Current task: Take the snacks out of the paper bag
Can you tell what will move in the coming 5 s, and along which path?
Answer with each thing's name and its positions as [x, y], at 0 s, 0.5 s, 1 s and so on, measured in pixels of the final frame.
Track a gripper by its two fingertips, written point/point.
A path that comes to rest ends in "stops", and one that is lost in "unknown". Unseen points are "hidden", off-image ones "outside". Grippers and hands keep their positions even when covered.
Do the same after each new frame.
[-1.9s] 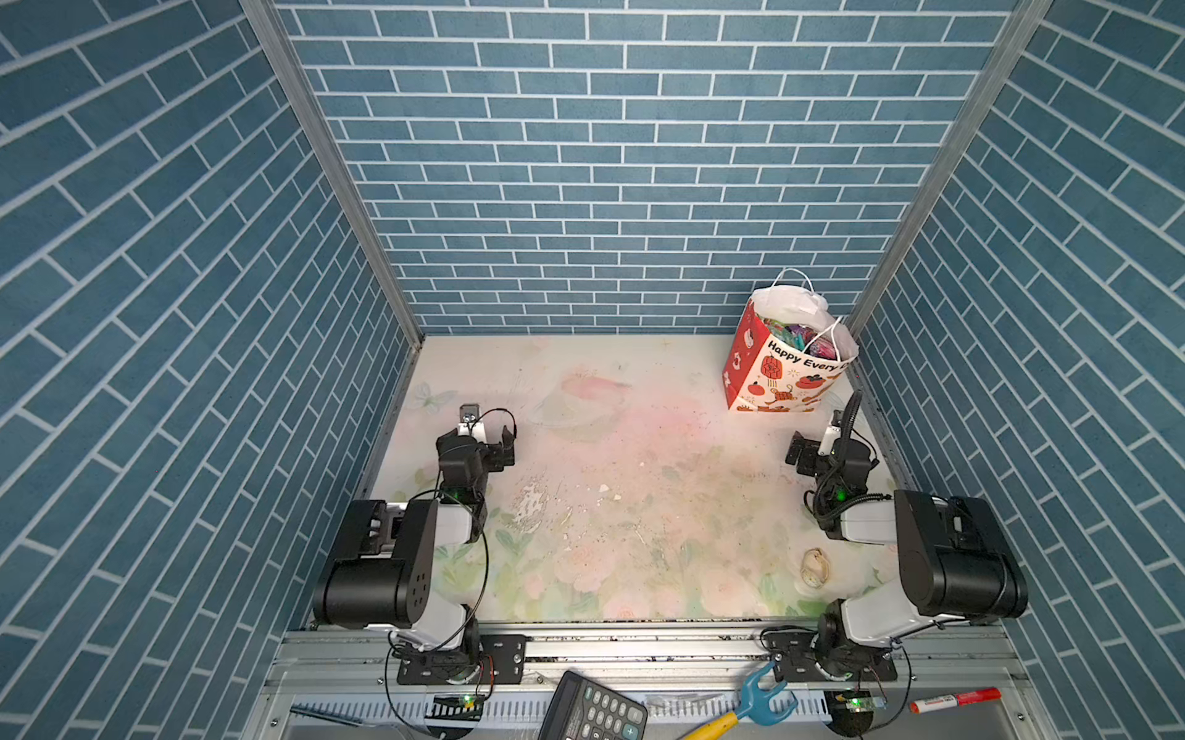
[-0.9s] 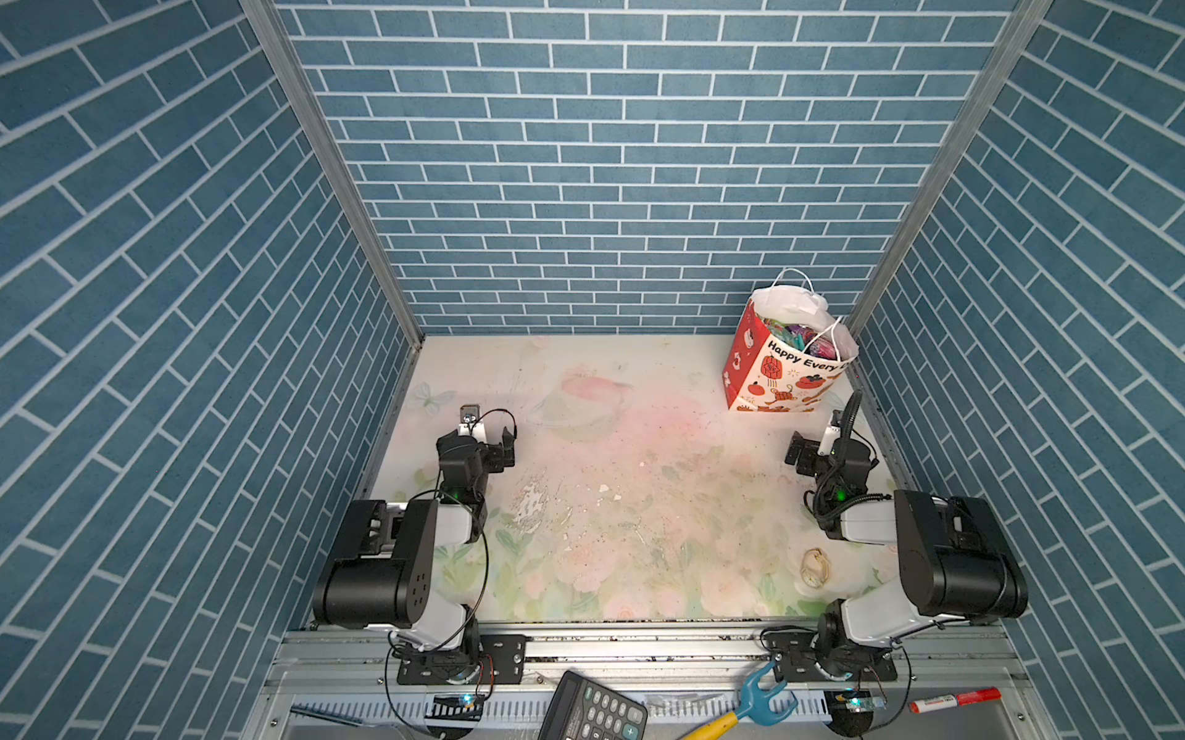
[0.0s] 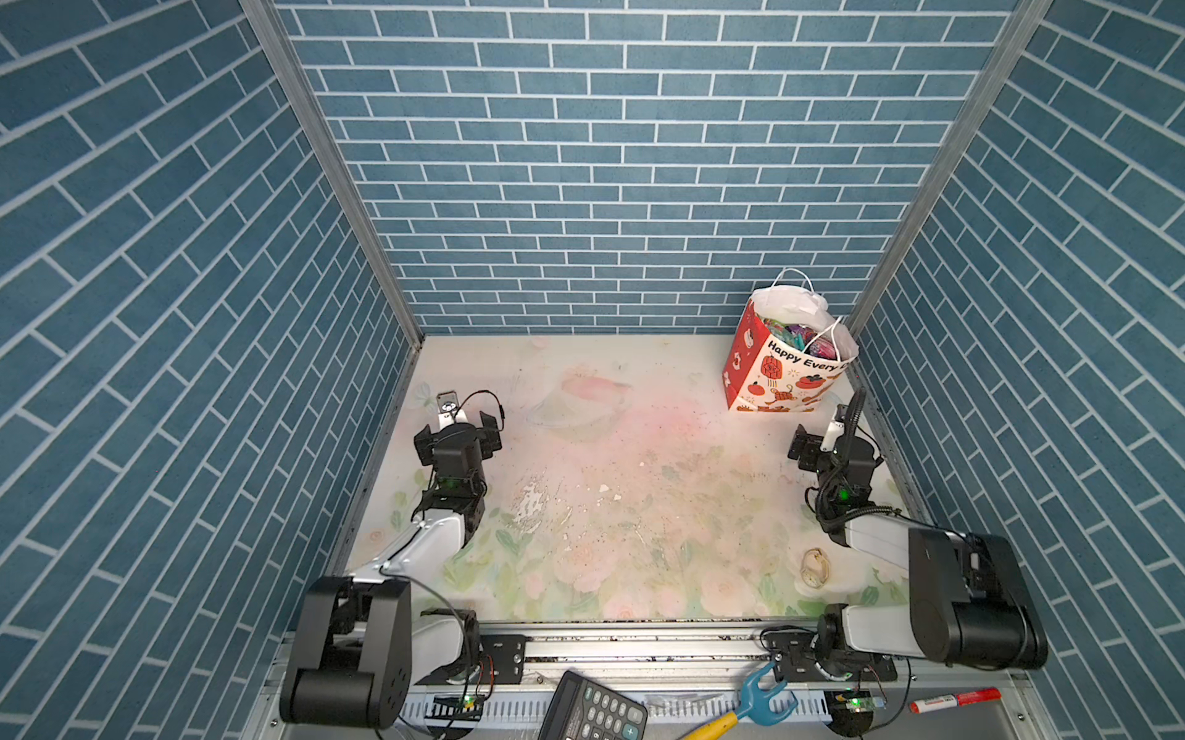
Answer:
red and white paper bag: [785, 353] [785, 353] [785, 353] [785, 353] [785, 353] [757, 370] [730, 386] [710, 400] stops
teal snack packet: [794, 339] [794, 339] [794, 339] hidden hidden hidden hidden [713, 388] [705, 393] stops
purple snack packet: [817, 344] hidden hidden hidden [817, 344] [789, 363] [761, 381] [741, 396] stops
green snack packet: [778, 331] [778, 331] [778, 331] hidden hidden hidden hidden hidden hidden [679, 381] [679, 381]
robot's left gripper: [433, 426]/[481, 415] [470, 431]/[521, 428] [482, 437]/[531, 434] [486, 436]/[536, 434] [487, 436]/[537, 435] [487, 436]/[537, 435] [487, 436]/[536, 435] [484, 438]/[533, 436] [482, 439]/[531, 434] [496, 436]/[544, 434] [493, 433]/[542, 432]
robot's right gripper: [800, 427]/[846, 437] [806, 361]/[849, 371] [791, 347]/[832, 357] [767, 319]/[796, 327] [754, 336]/[761, 337] [740, 340]/[741, 340] [700, 367]/[701, 367] [667, 396]/[668, 395] [670, 381]/[683, 379] [729, 360]/[749, 360] [745, 378]/[767, 377]

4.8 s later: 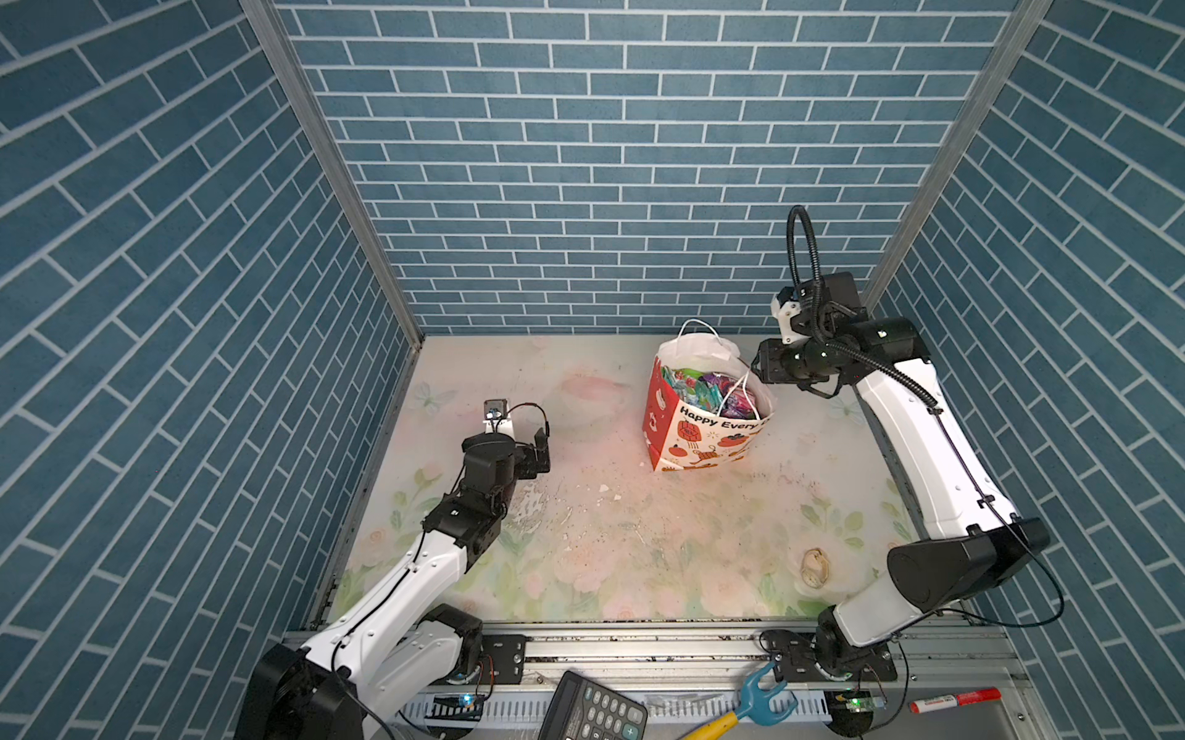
red and white paper bag: [705, 405] [705, 405] [705, 405] [705, 405] [705, 405] [706, 405] [707, 405] [707, 396] [730, 380] [752, 379] [735, 392]
teal snack packet: [704, 392] [704, 392] [704, 392] [704, 392] [704, 392] [704, 392] [704, 392] [702, 381] [718, 361] [730, 361] [705, 373]
green snack packet: [679, 381] [679, 381] [679, 381] [679, 381] [679, 381] [679, 381] [679, 381] [685, 364] [724, 337] [742, 336] [709, 357]
robot's right gripper: [751, 368]/[775, 368] [740, 376]/[762, 375] [738, 357]/[758, 356] [729, 357]/[749, 355] [716, 352]/[735, 346] [694, 355]/[711, 344] [704, 347]/[705, 346] [726, 339]/[727, 338] [774, 338]/[776, 338] [803, 331]/[805, 330] [744, 351]/[746, 351]

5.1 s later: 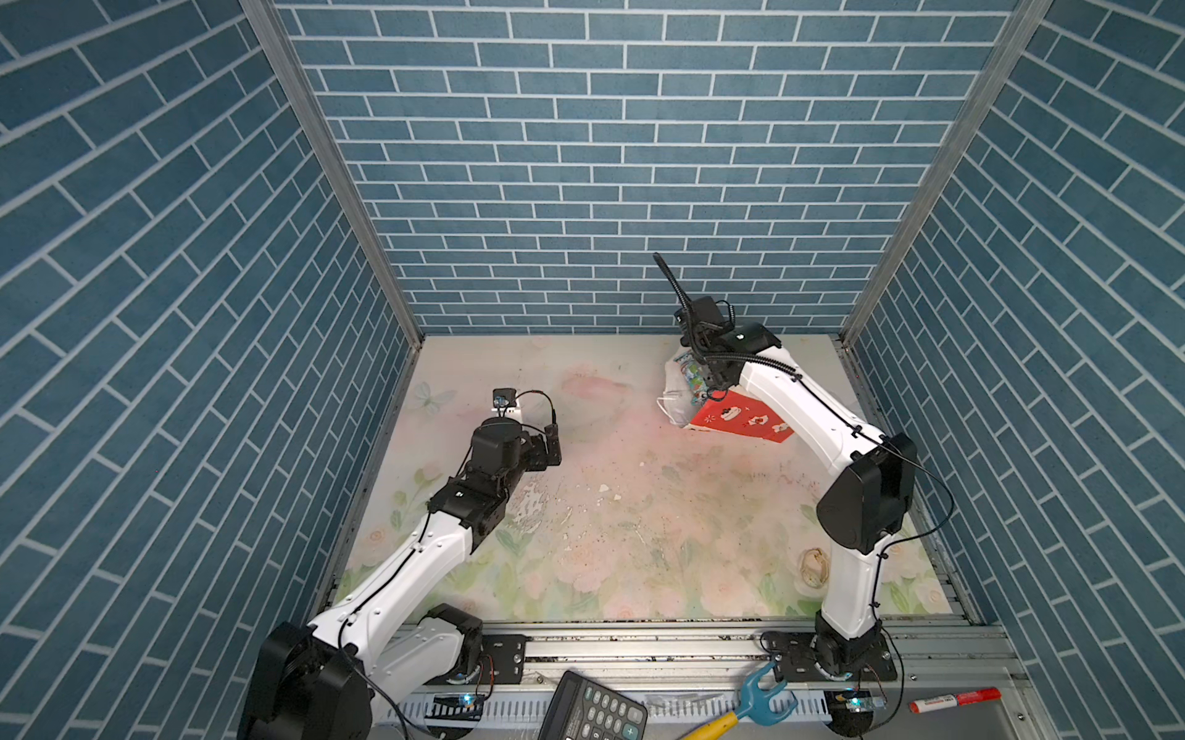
teal snack packet: [696, 377] [687, 385] [681, 388] [681, 392] stops
robot's left gripper: [510, 429]/[557, 427] [559, 403]/[598, 399] [608, 405]/[640, 399] [632, 401]/[659, 392] [644, 403]/[670, 392] [660, 403]/[688, 394] [664, 416]/[688, 401] [670, 405]/[692, 389] [671, 400]/[697, 385] [670, 402]/[695, 386] [671, 401]/[686, 392]
robot's right gripper: [736, 357]/[737, 356] [722, 369]/[724, 368] [711, 372]/[713, 372] [708, 374]/[710, 374] [707, 374]/[708, 374] stops

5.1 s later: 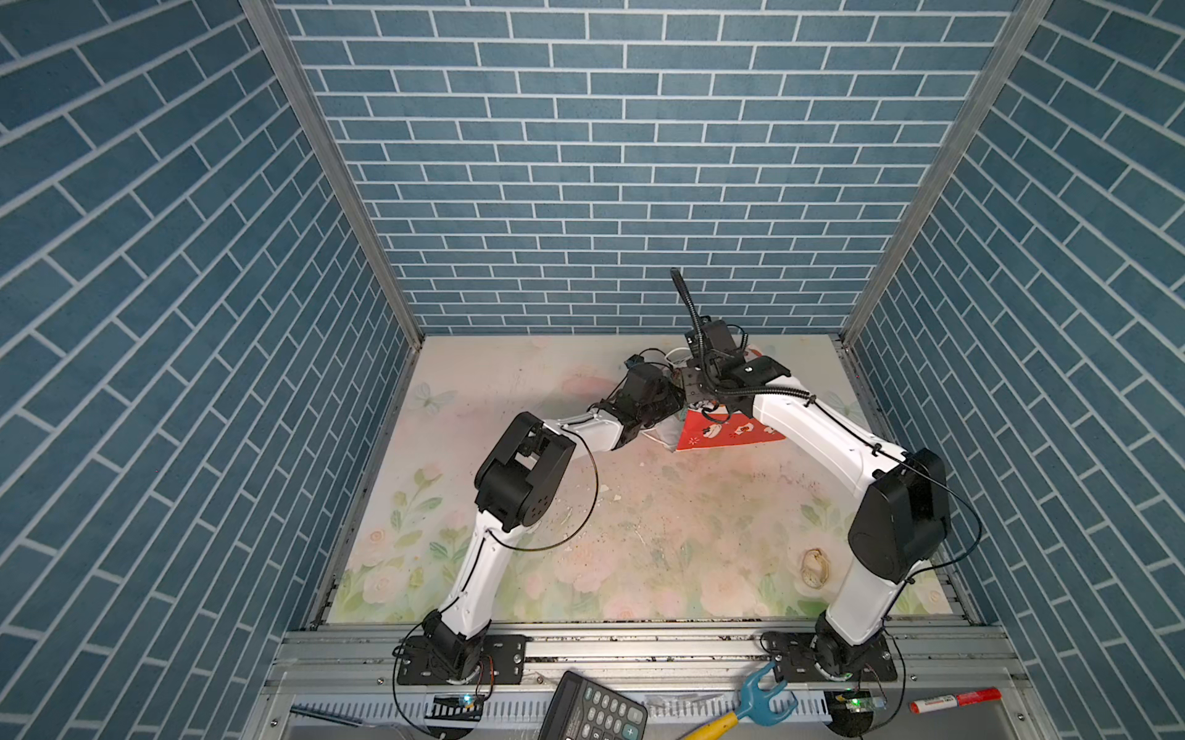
teal snack packet: [679, 400] [674, 400] [668, 401] [661, 402] [645, 400] [614, 393] [564, 401] [518, 422] [514, 431] stops
purple snack packet: hidden [687, 414] [686, 420] [685, 426] [684, 430] [680, 433] [674, 435] stops
robot's left gripper: [674, 399]/[684, 393] [669, 401]/[671, 400] [658, 401]/[661, 400] [649, 399]/[652, 398] [639, 395]/[642, 394] [615, 390]/[618, 390] [543, 396]/[546, 394] [500, 419]/[503, 418] [485, 425]/[525, 406] [492, 404]/[531, 387] [535, 403]/[571, 392]

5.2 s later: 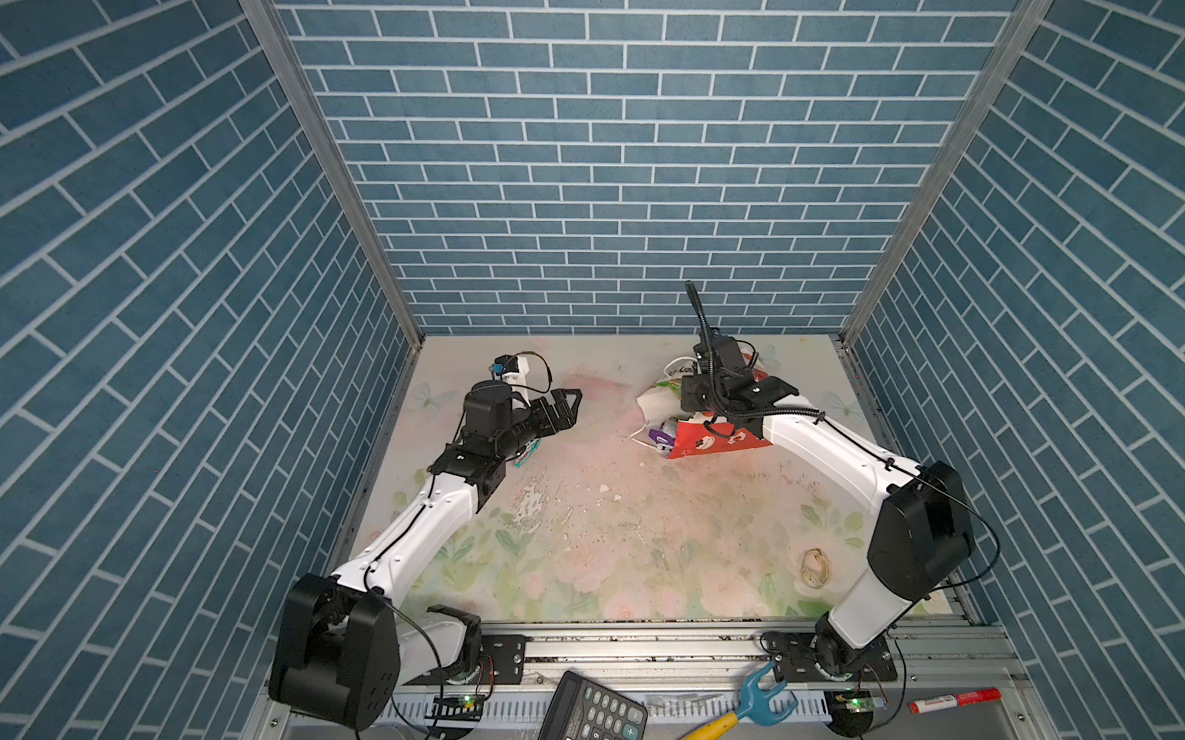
robot's left gripper: [545, 403]/[581, 394] [581, 411]/[616, 406] [607, 423]/[641, 419] [635, 434]/[659, 427] [652, 444]/[672, 435] [655, 450]/[674, 440] [656, 445]/[675, 436] [656, 445]/[673, 437] stops

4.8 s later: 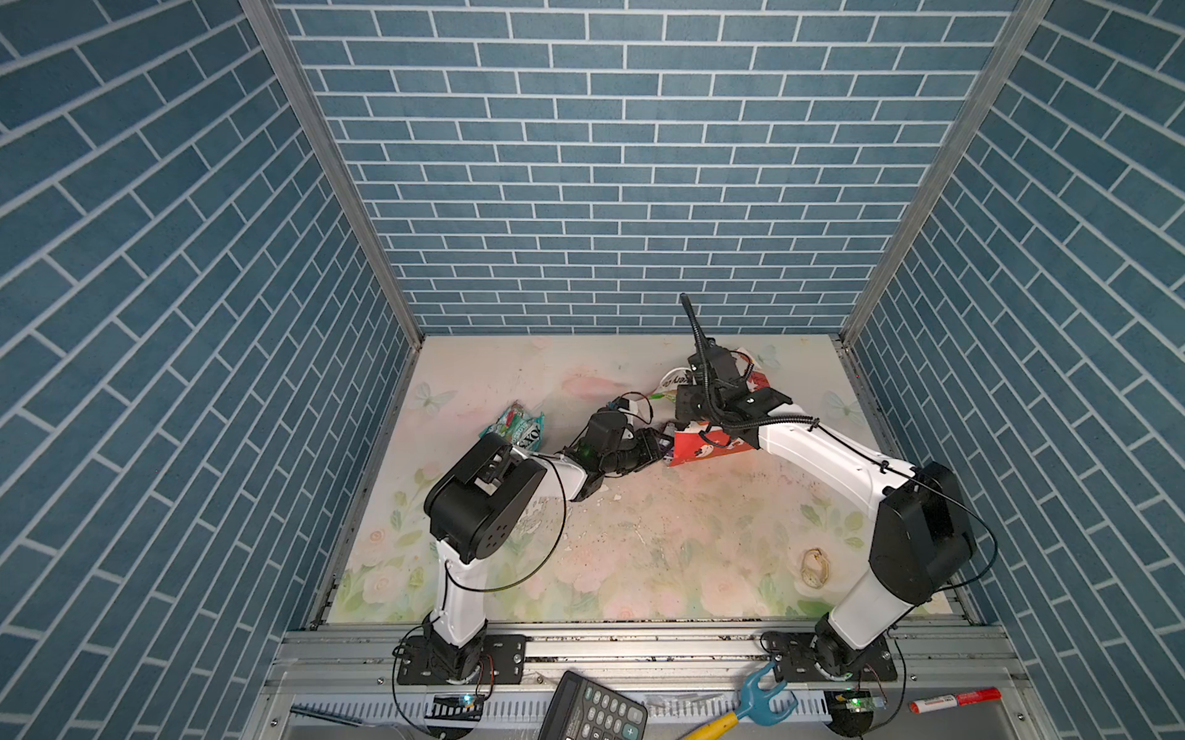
purple snack packet: [668, 440] [668, 440] [667, 440] [667, 439] [665, 437] [662, 432] [655, 424] [636, 405] [610, 390] [568, 396] [517, 412]
robot's left gripper: [662, 450]/[675, 442] [654, 459]/[671, 450] [663, 462]/[678, 449] [670, 460]/[679, 449] [666, 453]/[673, 446] [669, 446]/[671, 445] [653, 432]/[655, 431] [640, 423]/[642, 422] [621, 409]/[623, 409] [555, 407]/[558, 406] [506, 424]/[508, 423]

